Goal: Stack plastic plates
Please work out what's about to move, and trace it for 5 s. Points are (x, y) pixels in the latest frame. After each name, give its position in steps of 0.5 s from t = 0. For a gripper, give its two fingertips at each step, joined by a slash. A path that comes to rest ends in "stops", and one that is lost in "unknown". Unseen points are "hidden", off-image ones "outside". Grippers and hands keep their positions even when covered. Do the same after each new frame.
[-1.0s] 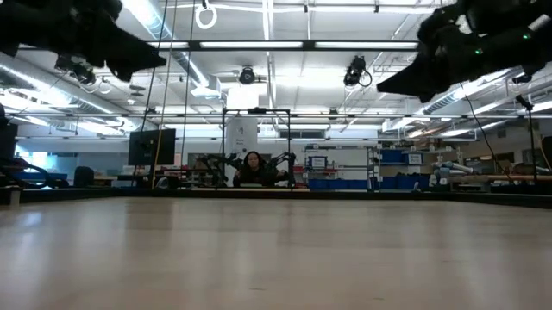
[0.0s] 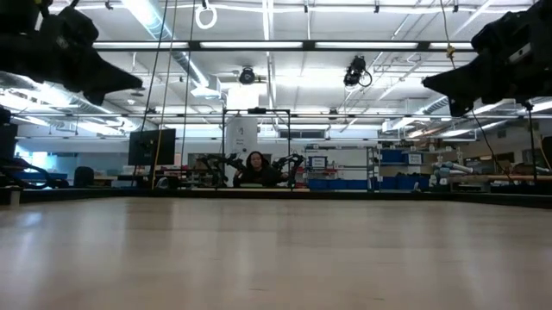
robot's left gripper: (140, 82)/(140, 82) (147, 76)/(147, 75) (145, 69)/(144, 68) (136, 51)/(136, 50) (132, 51)/(132, 51) stops
robot's right gripper: (423, 84)/(423, 85) (430, 81)/(429, 82) (427, 78)/(427, 79) (434, 79)/(434, 79) (432, 90)/(431, 92) stops

